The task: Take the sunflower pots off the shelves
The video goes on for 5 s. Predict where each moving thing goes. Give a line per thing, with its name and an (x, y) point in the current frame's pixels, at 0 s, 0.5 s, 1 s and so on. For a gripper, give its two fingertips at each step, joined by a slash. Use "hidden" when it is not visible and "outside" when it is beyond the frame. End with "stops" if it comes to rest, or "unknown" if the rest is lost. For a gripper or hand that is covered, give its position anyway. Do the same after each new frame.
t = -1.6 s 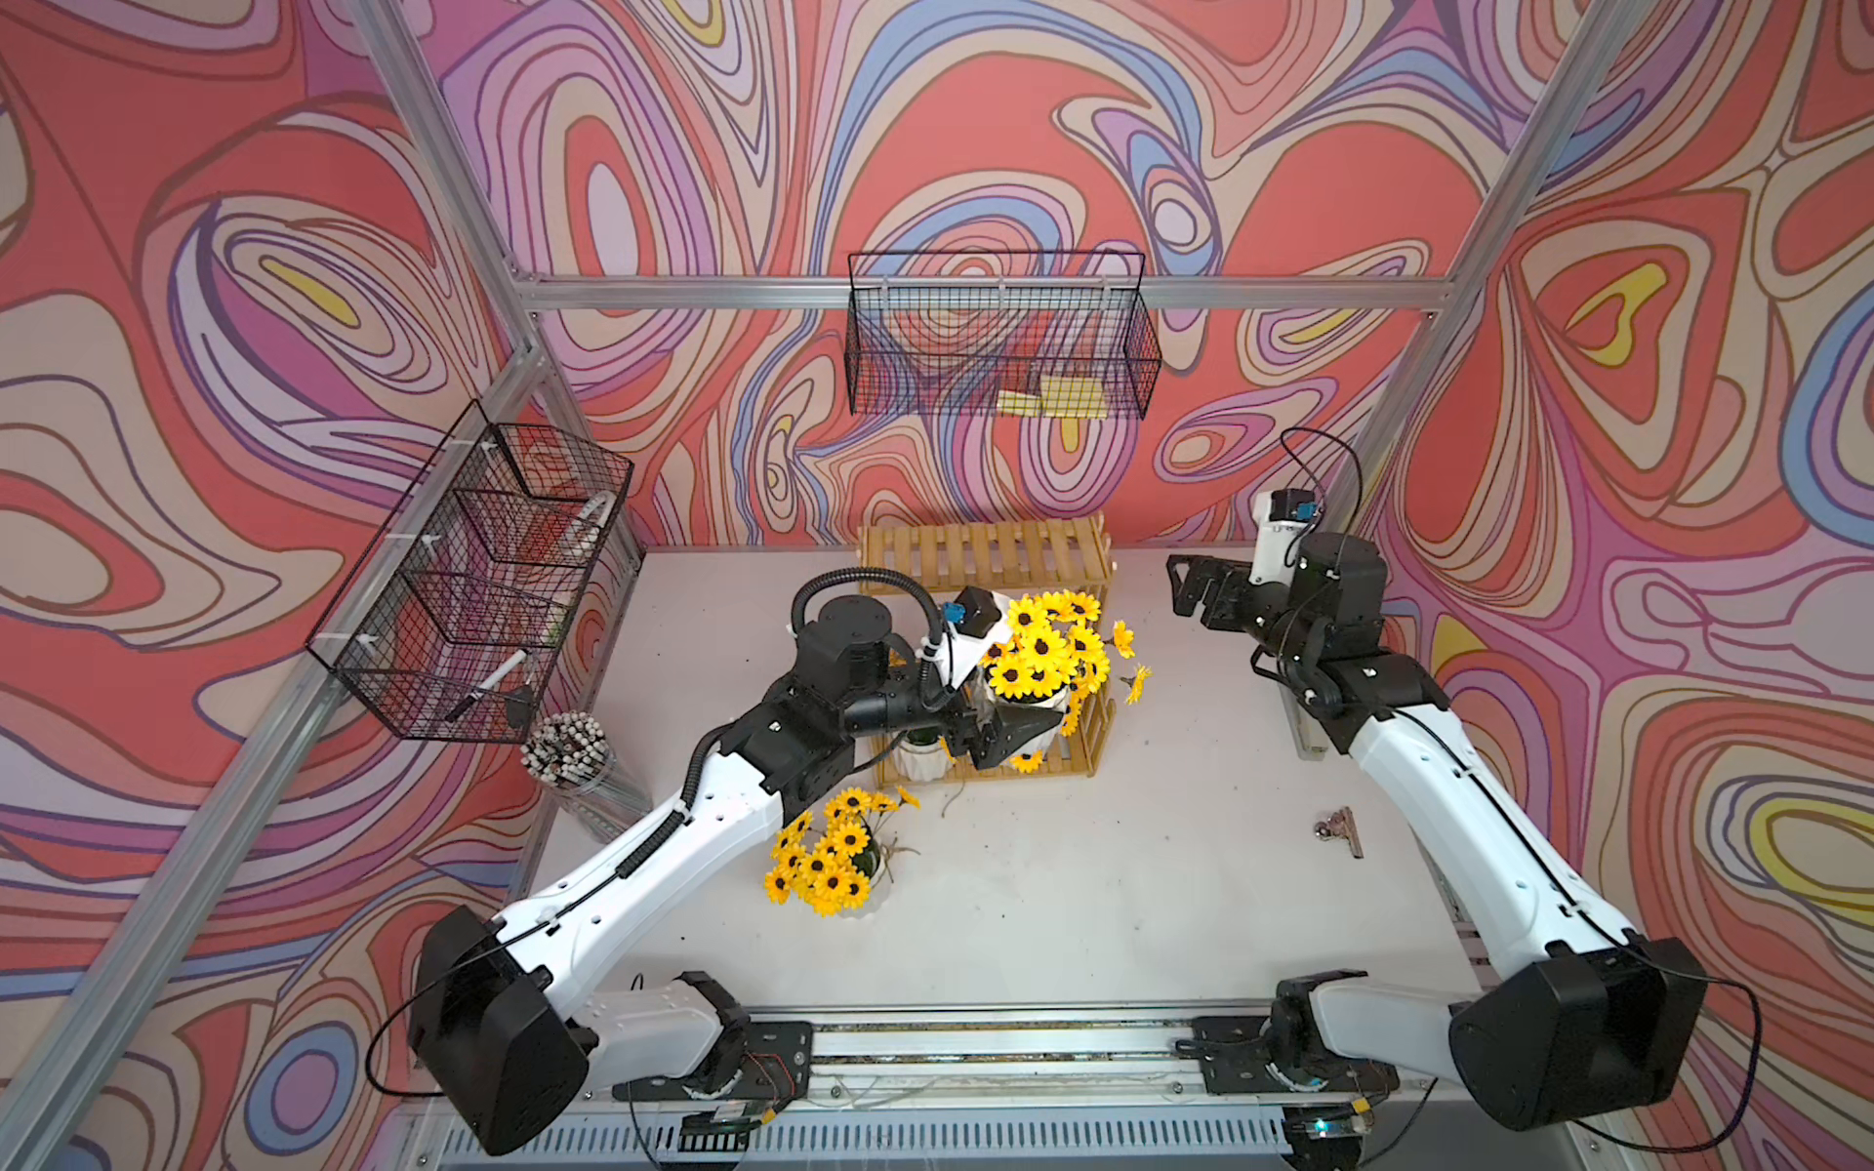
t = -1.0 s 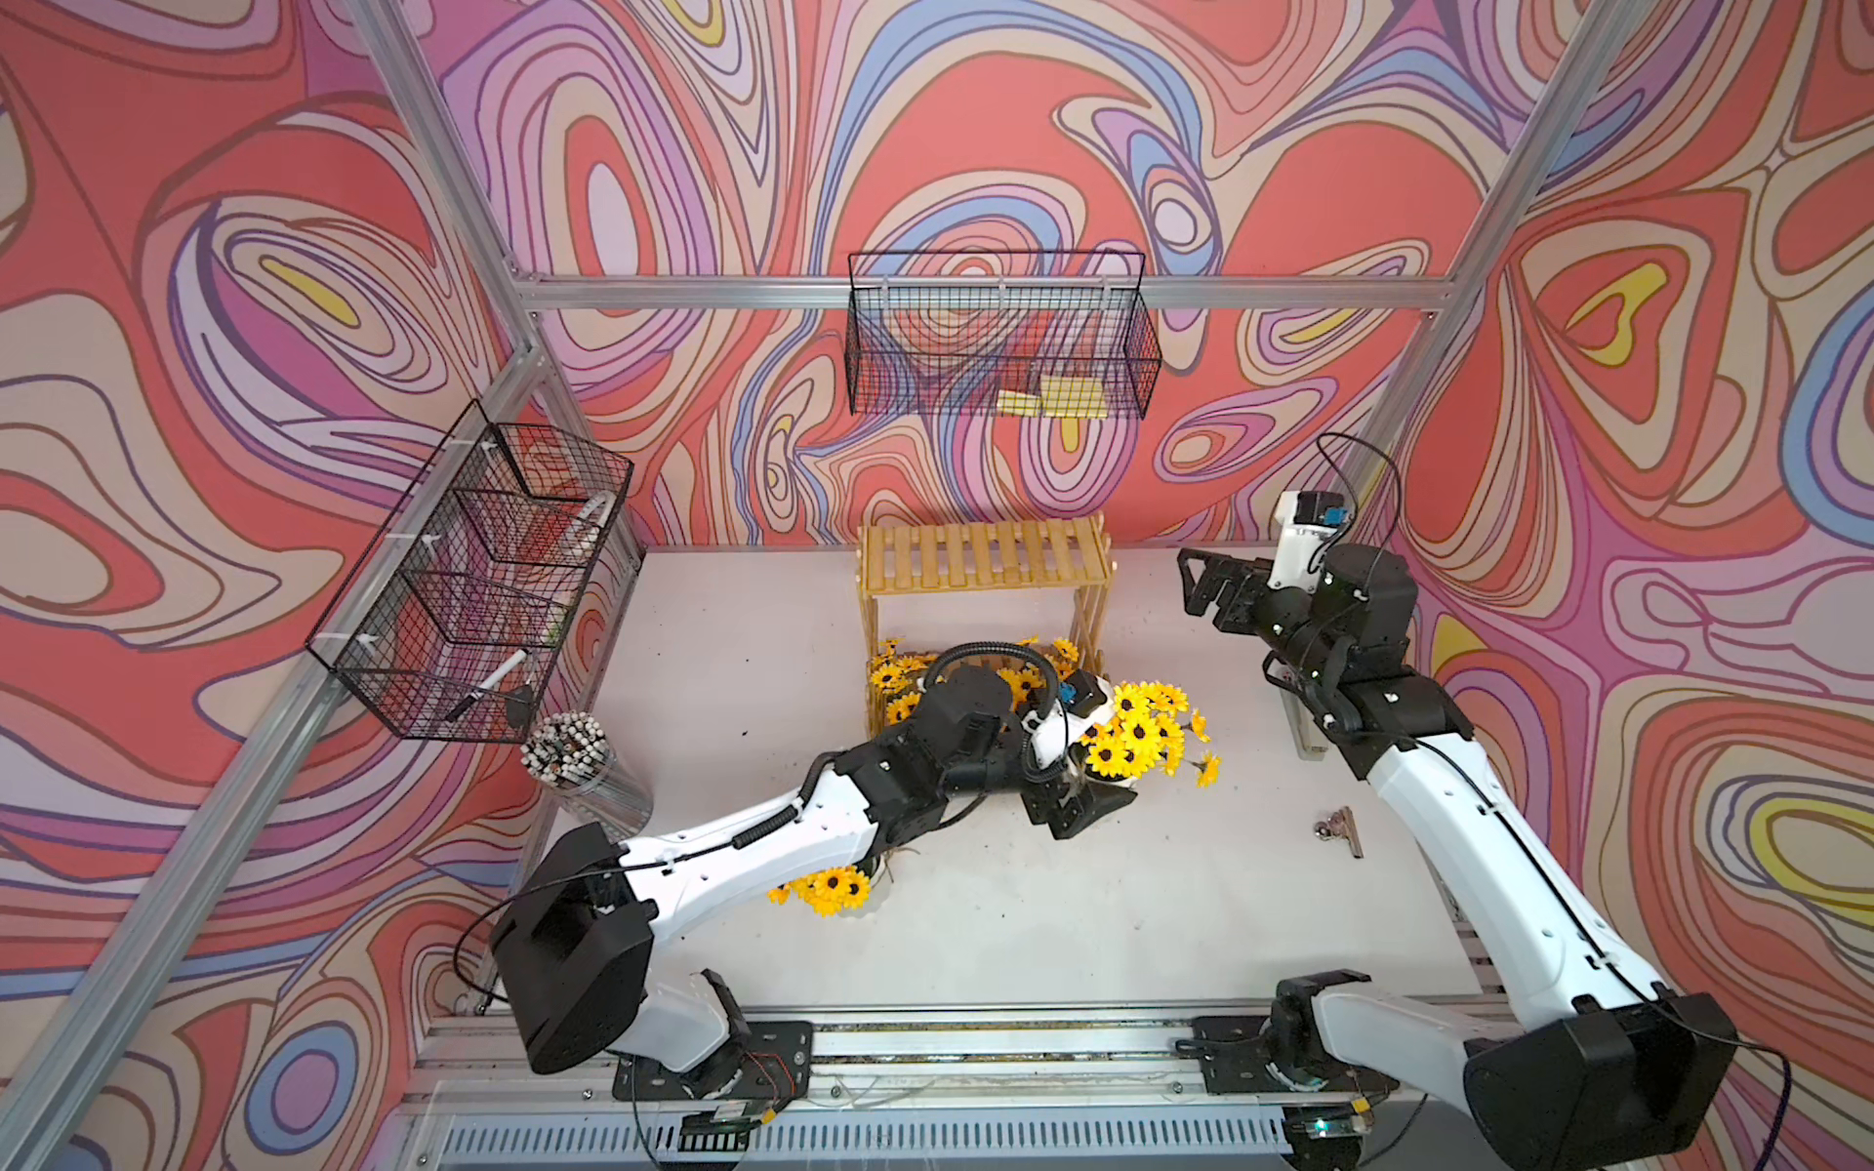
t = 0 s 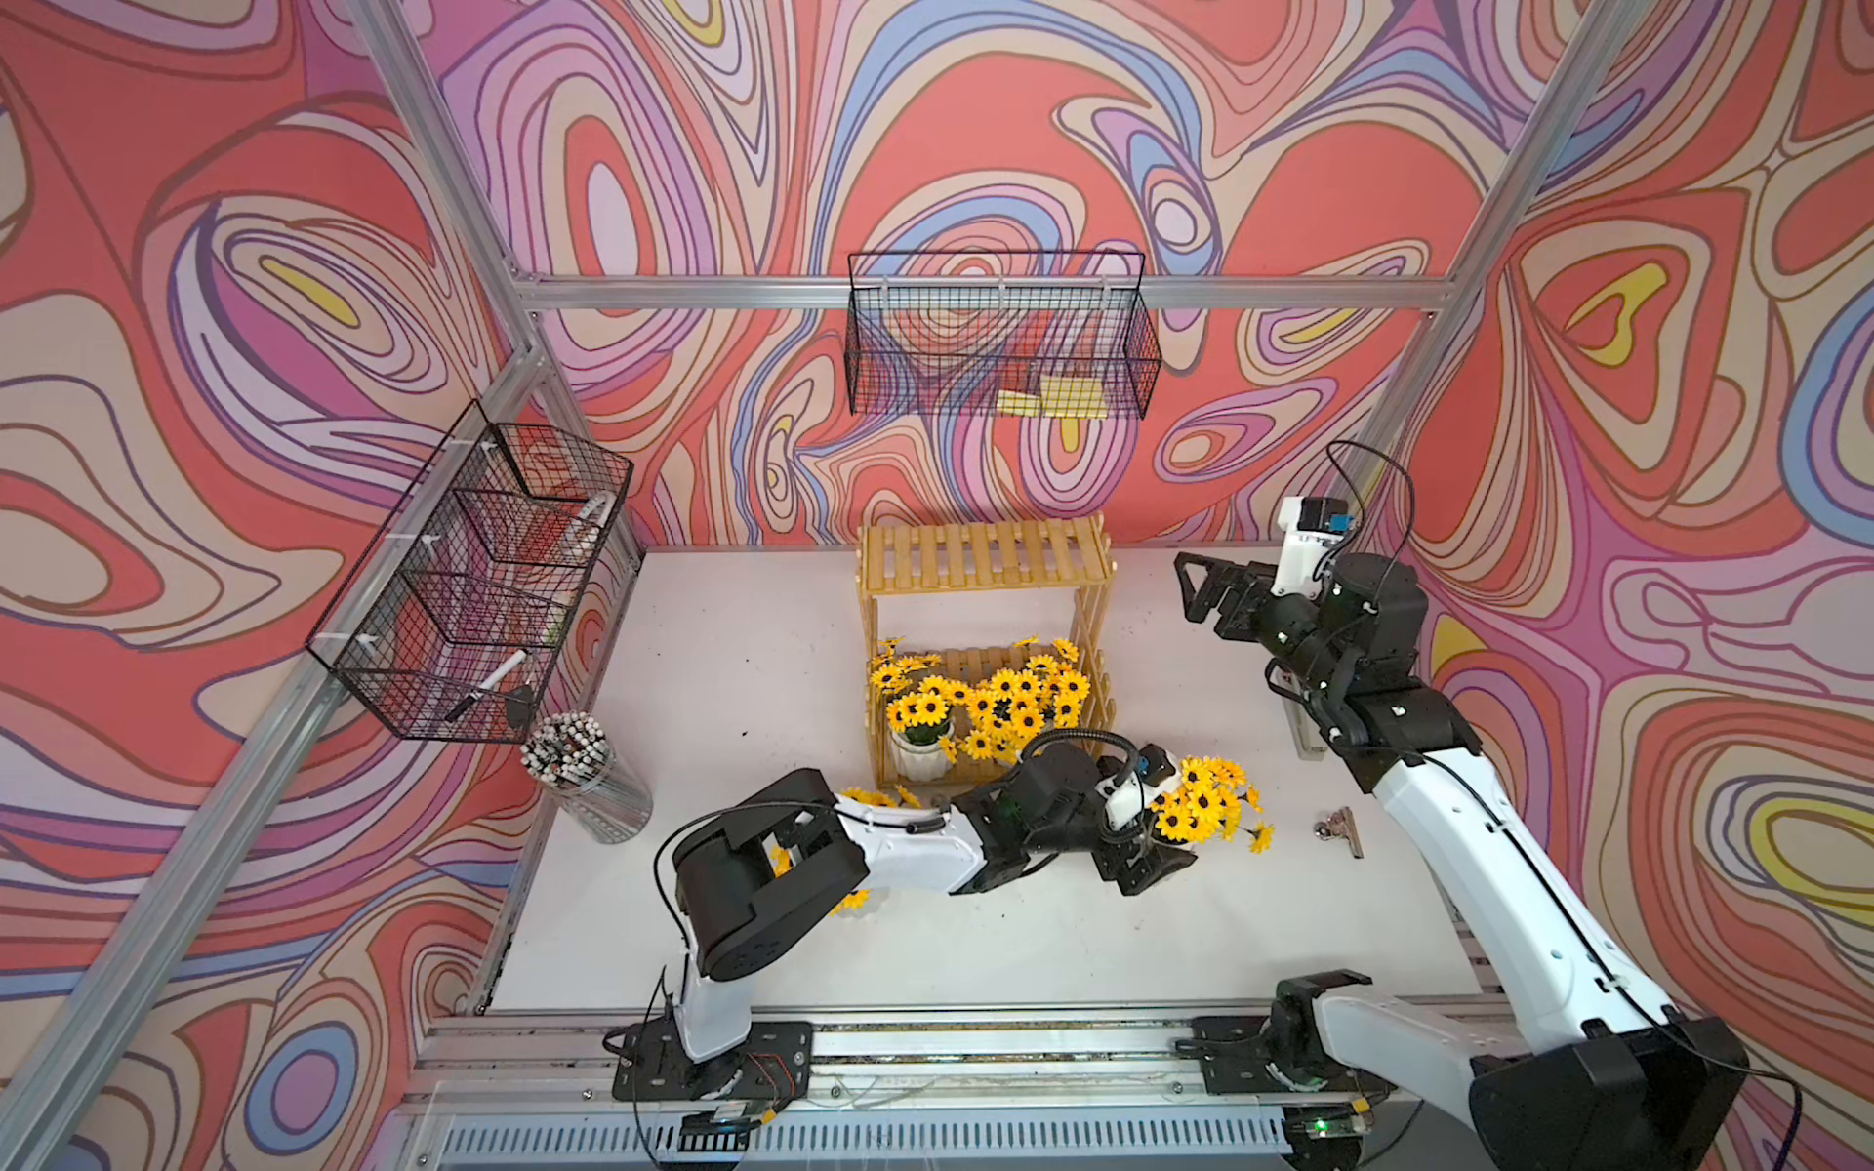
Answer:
robot's left gripper: (1160, 792)/(1195, 859) (1168, 801)/(1203, 866) (1169, 810)/(1204, 873) (1173, 808)/(1208, 872) (1175, 810)/(1207, 877) (1172, 812)/(1203, 880) (1162, 817)/(1195, 890) (1150, 814)/(1182, 891) (1135, 770)/(1171, 860) (1008, 653)/(1081, 734) (835, 622)/(929, 665)
robot's right gripper: (1180, 557)/(1247, 567) (1178, 563)/(1244, 573) (1178, 565)/(1244, 574) (1178, 565)/(1244, 573) (1177, 564)/(1243, 573) (1177, 564)/(1243, 573) (1177, 565)/(1243, 573) (1171, 576)/(1235, 585) (1162, 607)/(1220, 611) (1076, 678)/(1145, 661) (1006, 766)/(1075, 728)

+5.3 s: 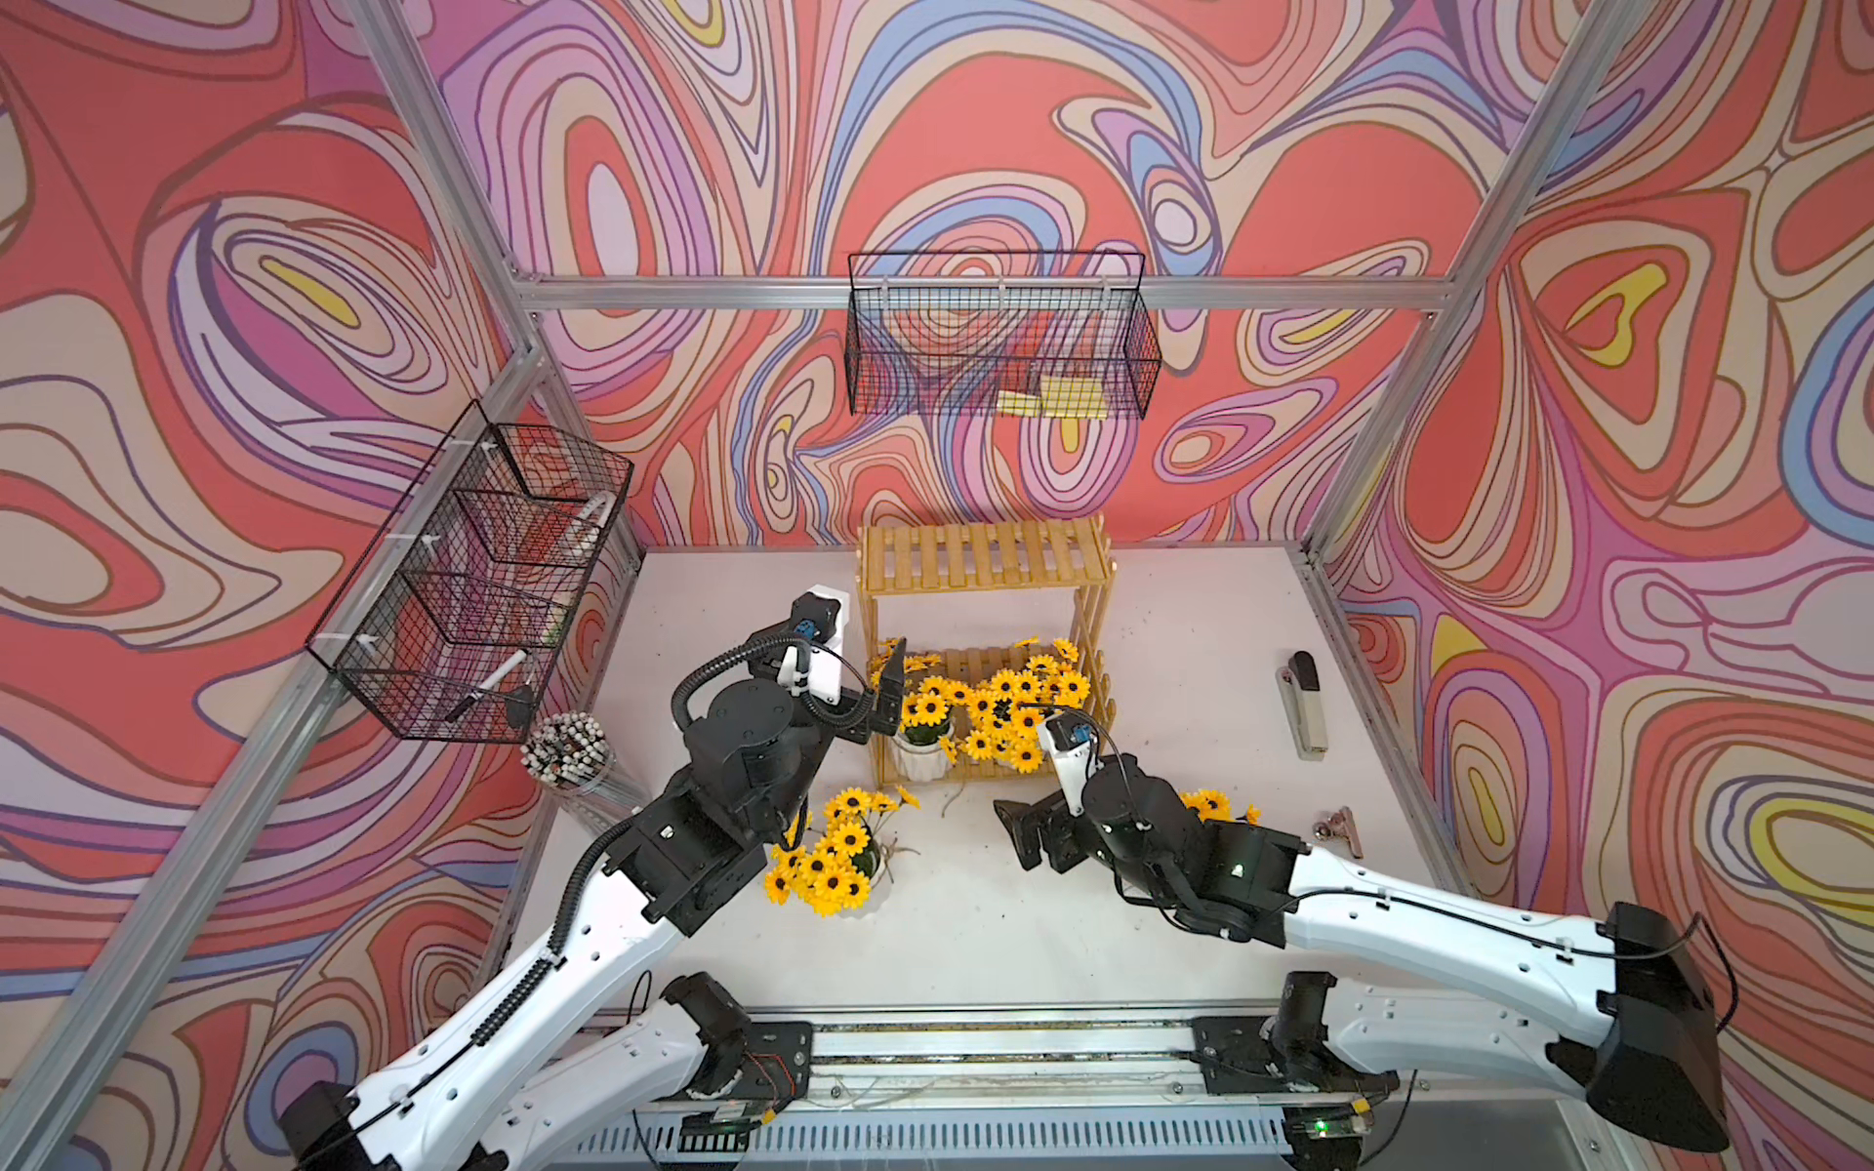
robot's left gripper: (811, 613)/(903, 641) (799, 598)/(890, 619) (791, 584)/(882, 604) (787, 579)/(878, 598) stops
robot's right gripper: (997, 804)/(1065, 767) (994, 808)/(1062, 780) (991, 794)/(1060, 776) (999, 769)/(1064, 758) (993, 750)/(1058, 737) (981, 741)/(1045, 721) (983, 732)/(1047, 712) (980, 732)/(1044, 711) stops

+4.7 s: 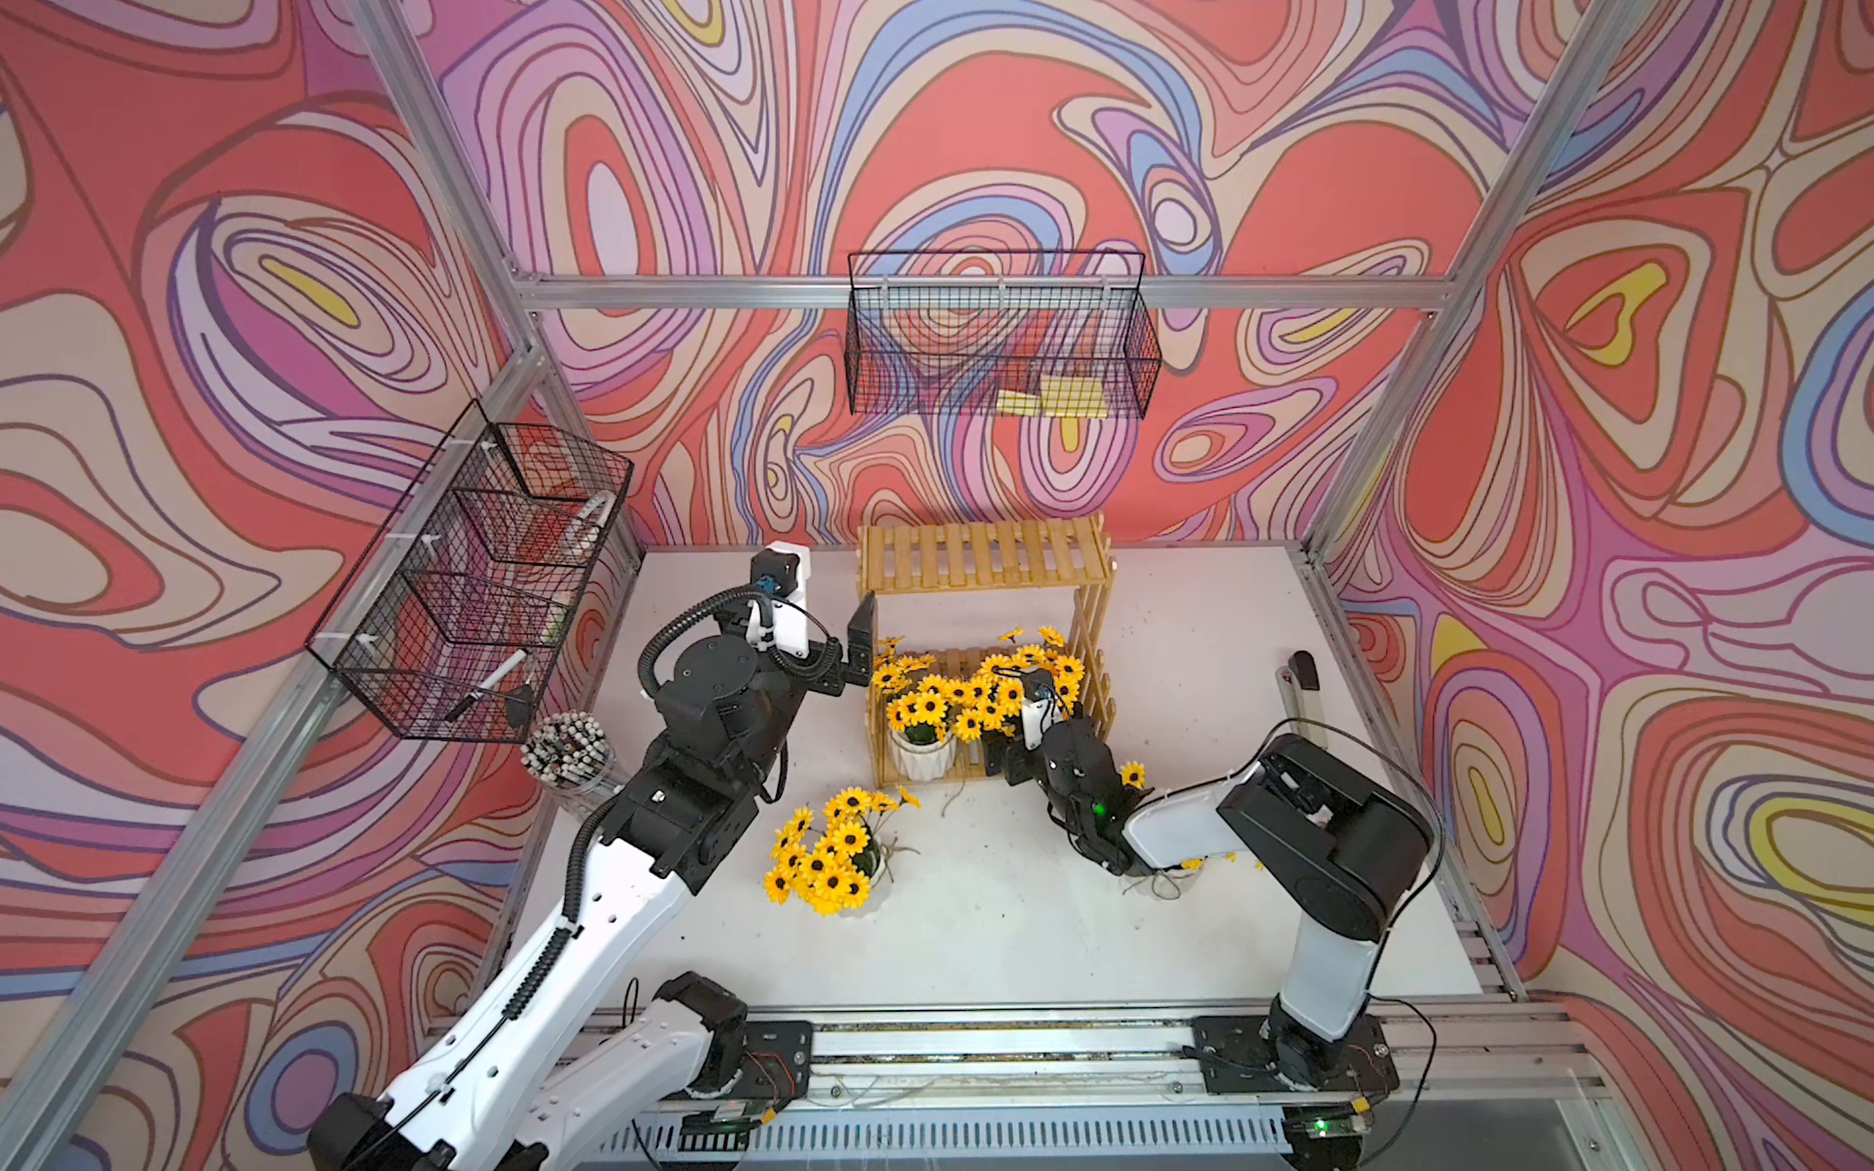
robot's right gripper: (979, 719)/(1039, 698) (980, 722)/(1040, 700) (988, 733)/(1047, 708) (985, 724)/(1042, 698) (1011, 709)/(1017, 706) (1007, 708)/(1013, 706) (992, 698)/(998, 696) (974, 727)/(1025, 706) (978, 734)/(1034, 710) (978, 731)/(1039, 705) (974, 716)/(1040, 689)

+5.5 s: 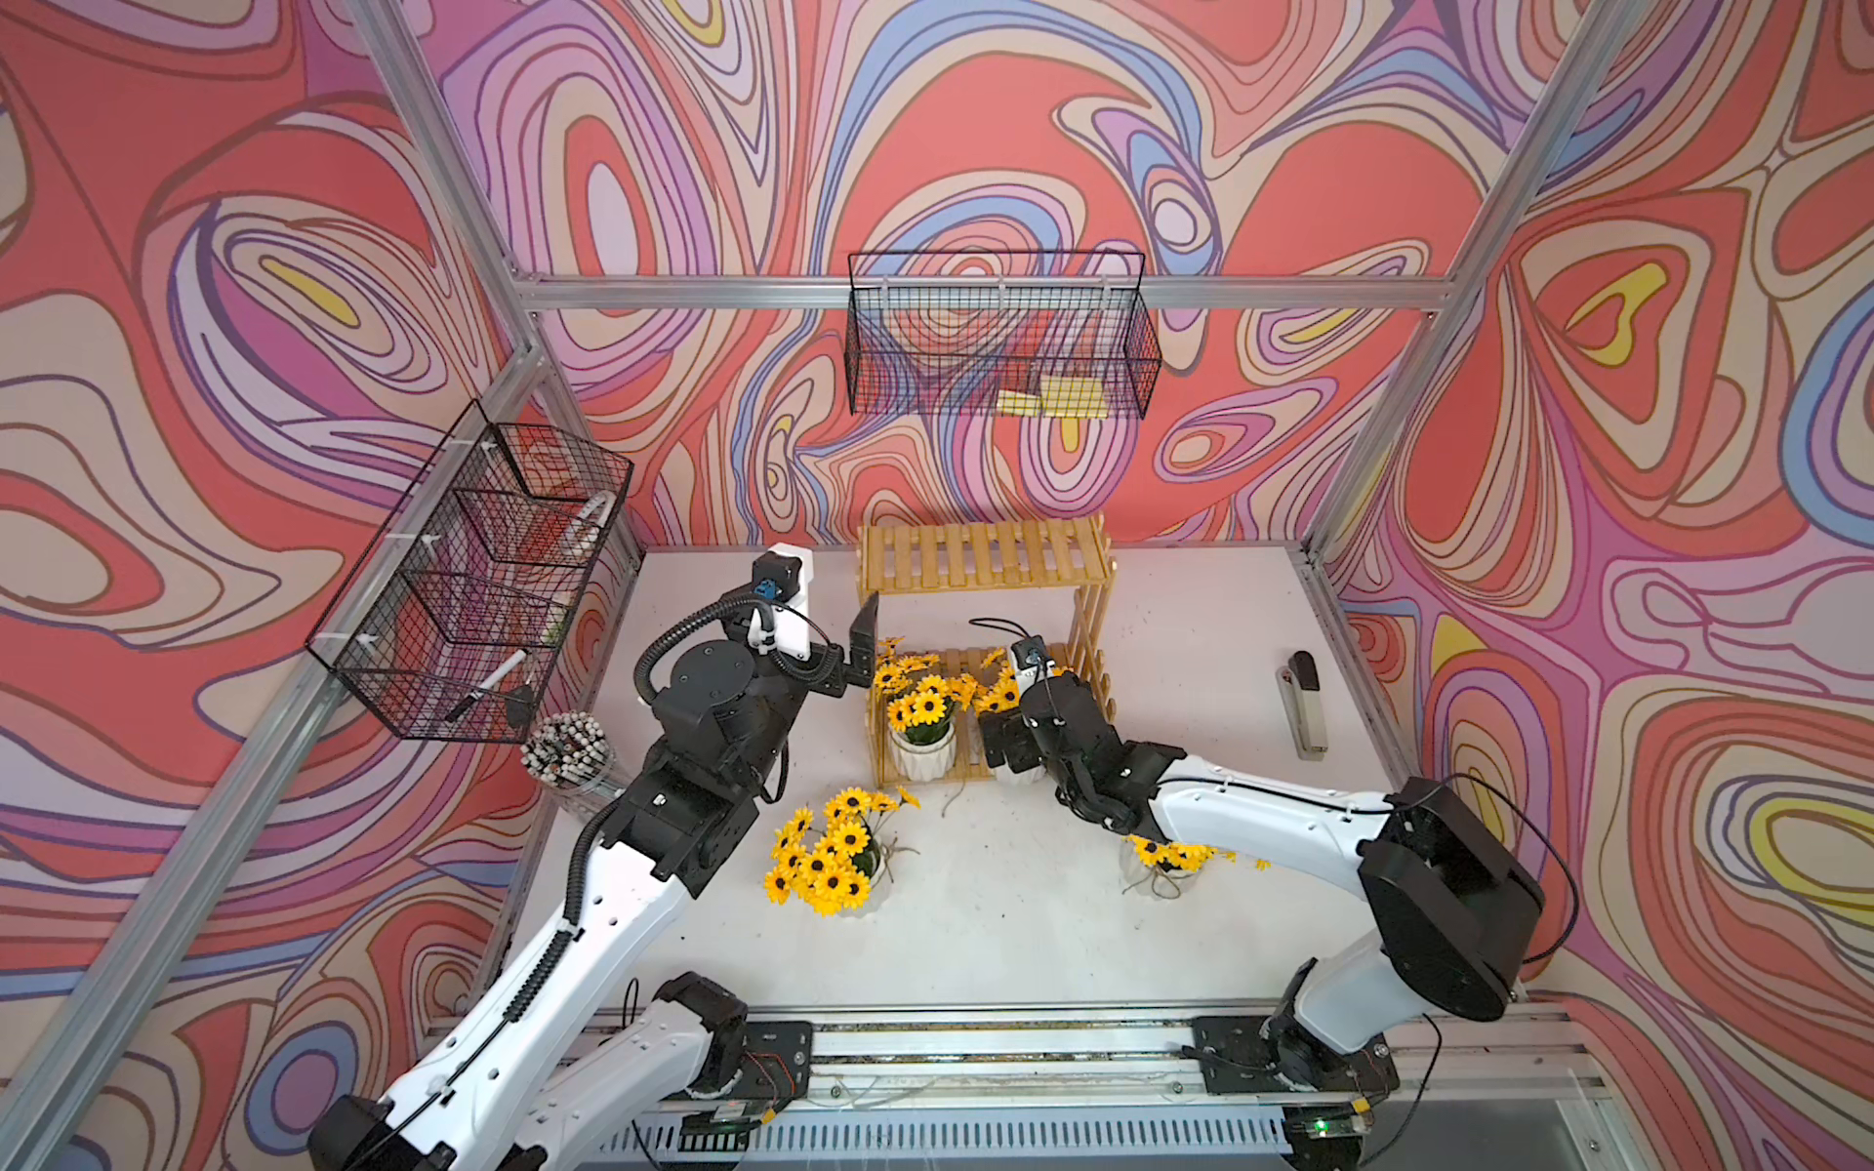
sunflower pot: (1019, 714) (1019, 714) (1020, 714) (1022, 713) (1022, 711) (1022, 711) (1024, 712) (1029, 717) (1040, 747) (1051, 782) (1051, 804)
robot's right gripper: (983, 713)/(1052, 690) (989, 718)/(1059, 699) (986, 731)/(1054, 713) (984, 729)/(1052, 713) (979, 726)/(1045, 710) (980, 720)/(1039, 705) (982, 721)/(1040, 705) (987, 728)/(1045, 708) (990, 760)/(1048, 735) (1008, 807)/(1063, 777) (1006, 825)/(1058, 793)

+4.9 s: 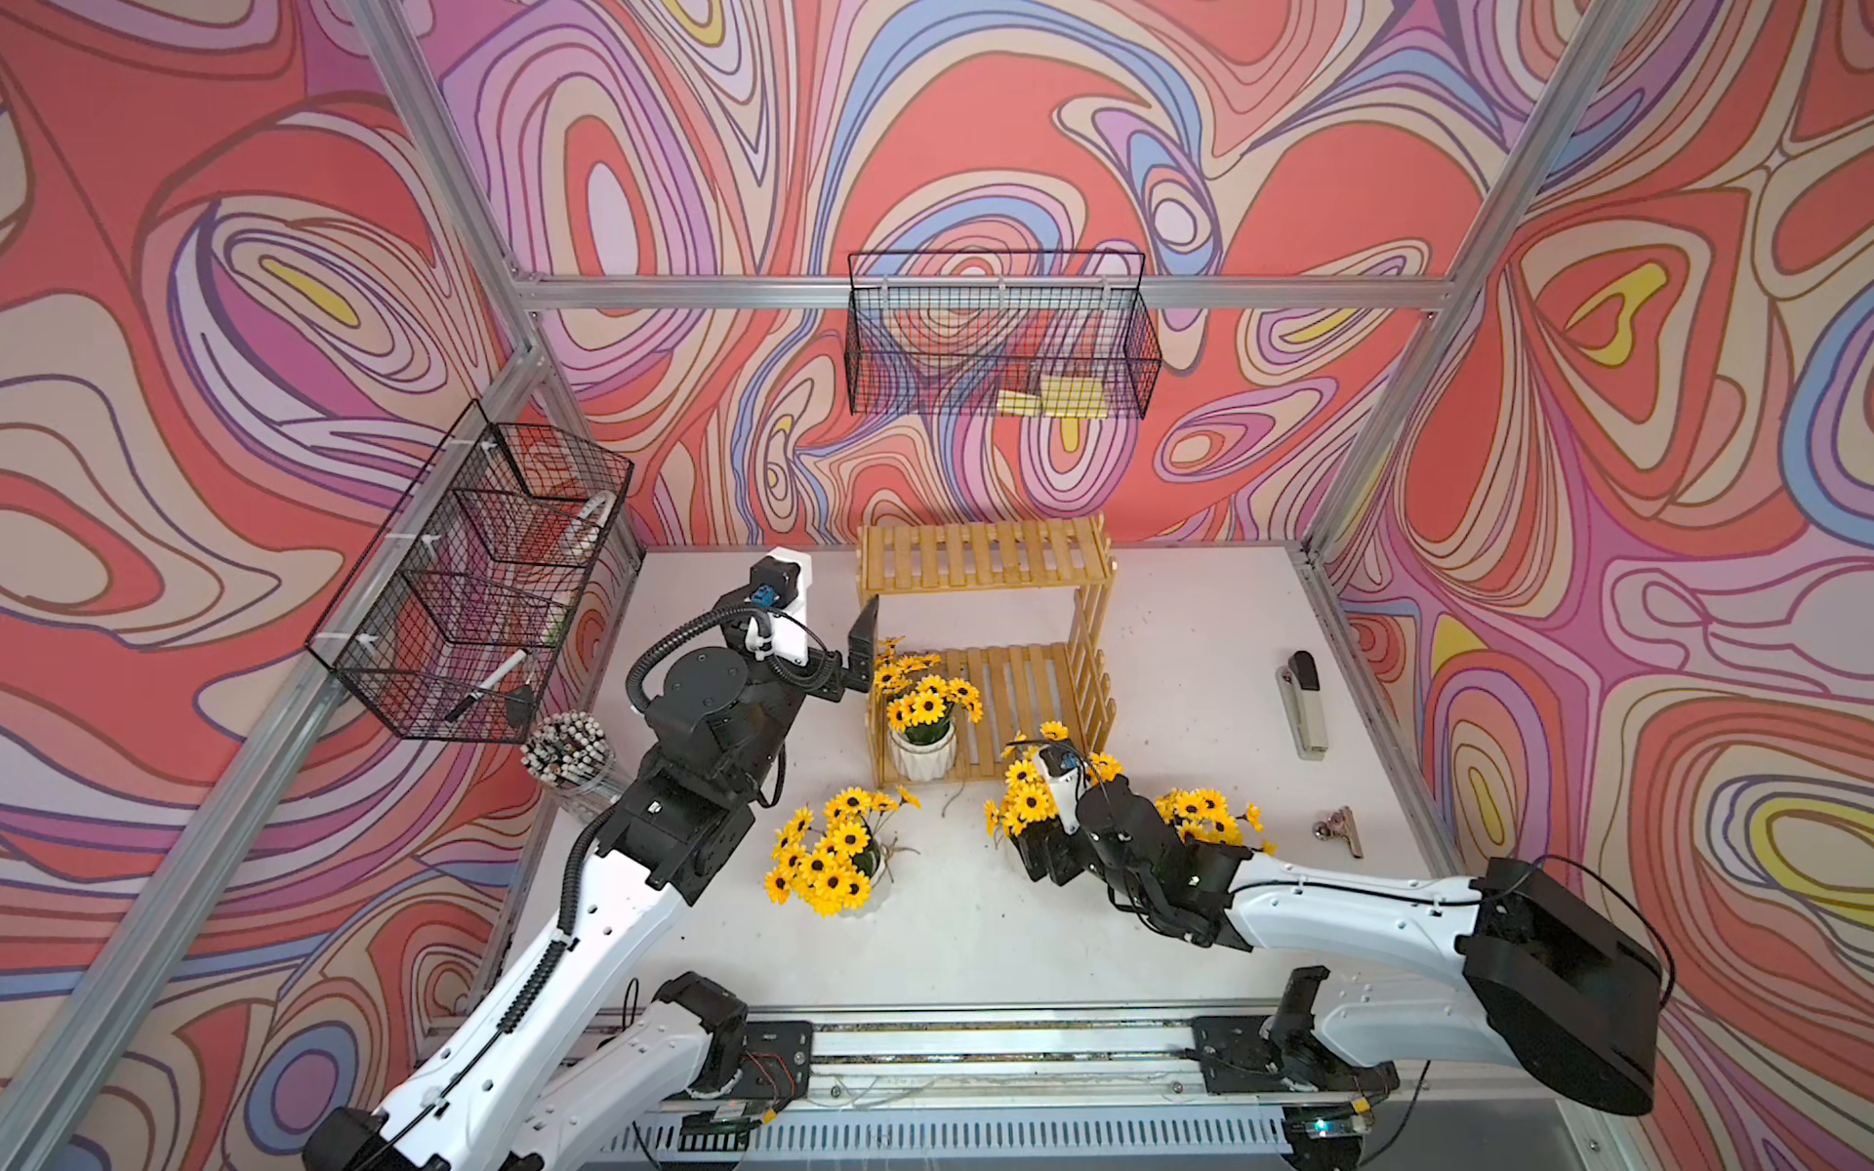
robot's right gripper: (1005, 824)/(1058, 791) (1000, 841)/(1050, 804) (1000, 844)/(1050, 806) (997, 843)/(1056, 800) (1000, 849)/(1056, 802) (1004, 834)/(1059, 780) (978, 750)/(1038, 700) (942, 749)/(993, 698) (924, 765)/(974, 721) (911, 757)/(964, 716) (903, 743)/(956, 705)

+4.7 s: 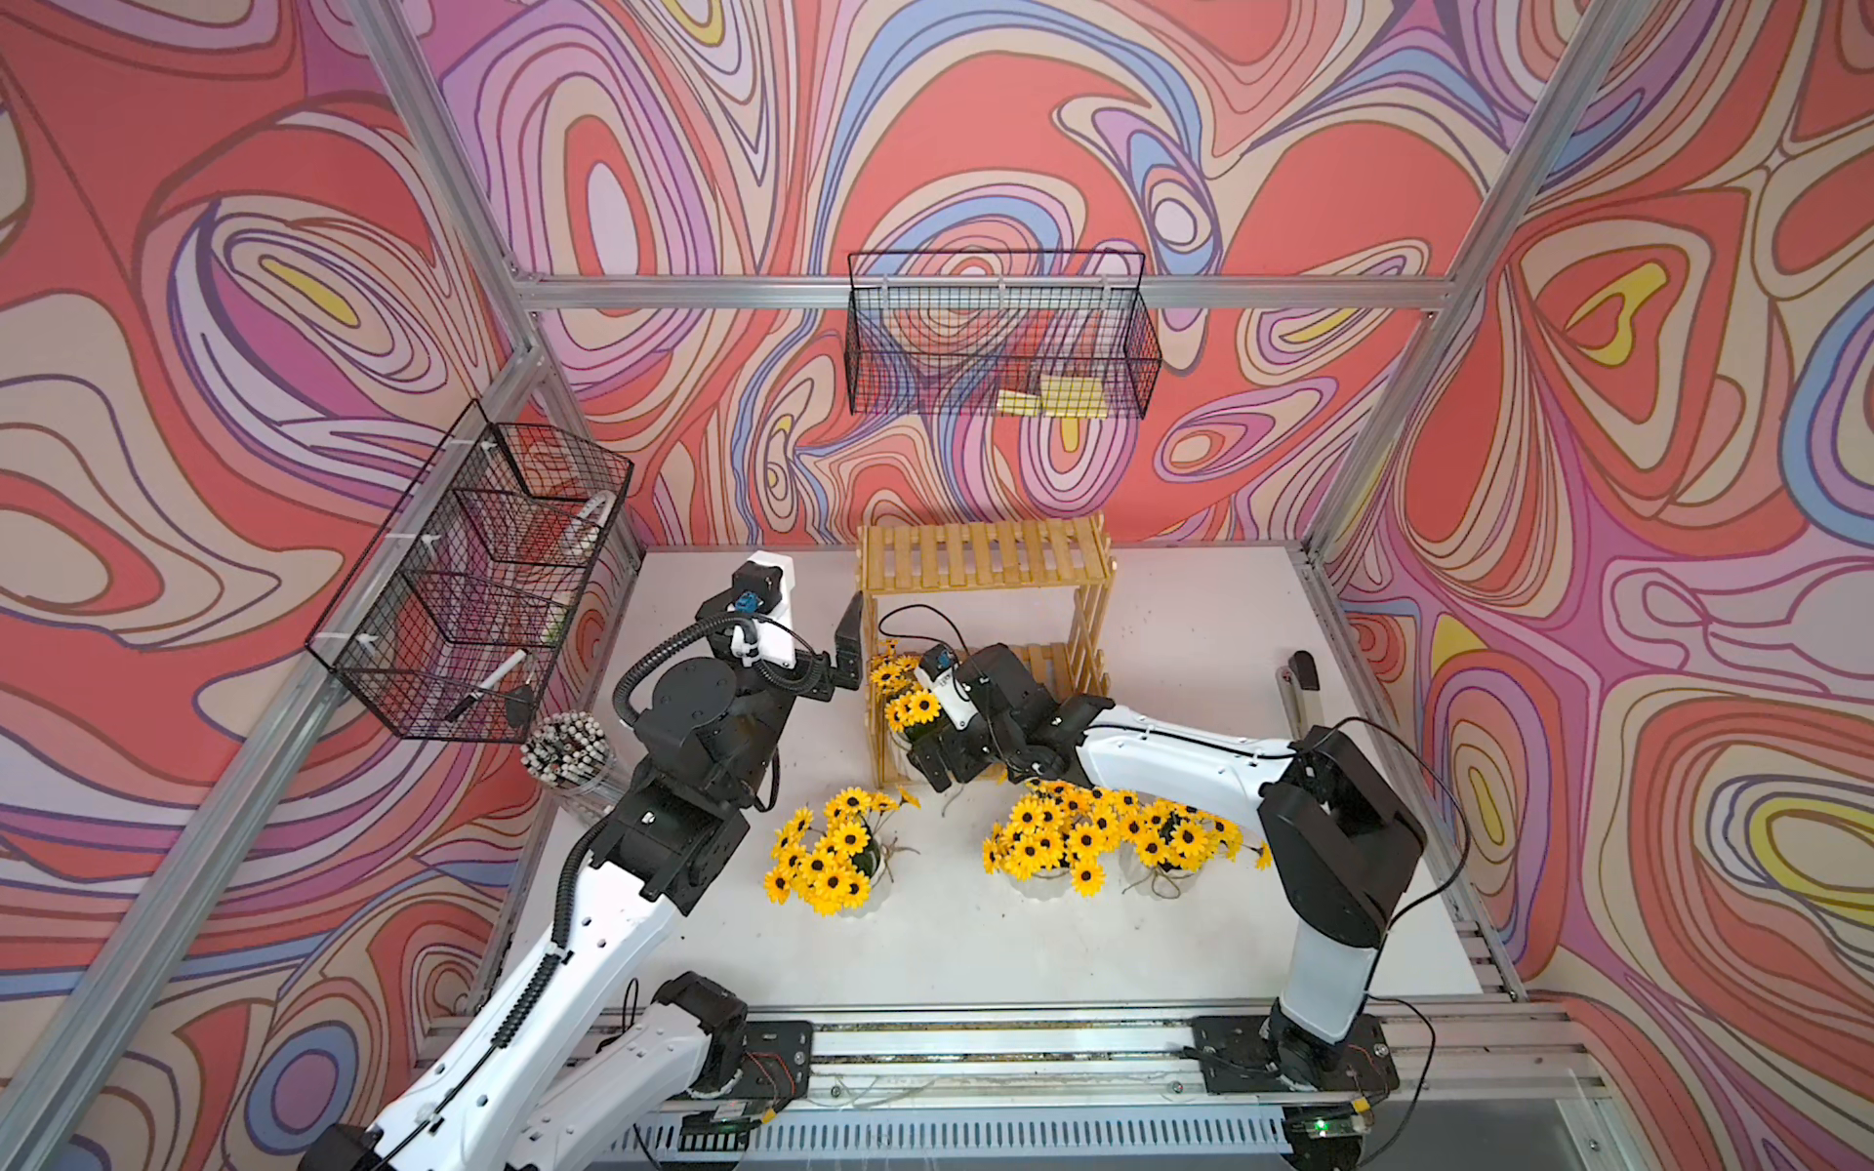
sunflower pot: (925, 717) (921, 713) (919, 711) (921, 710) (922, 709) (925, 720) (928, 737) (928, 764) (929, 792) (931, 817) (928, 823)
robot's right gripper: (911, 757)/(963, 717) (899, 742)/(952, 703) (892, 740)/(945, 702) (892, 732)/(939, 699) (895, 733)/(942, 699) (904, 754)/(951, 714) (913, 769)/(960, 725) (912, 797)/(958, 751) (912, 827)/(957, 779) (915, 852)/(959, 803) (913, 857)/(957, 807)

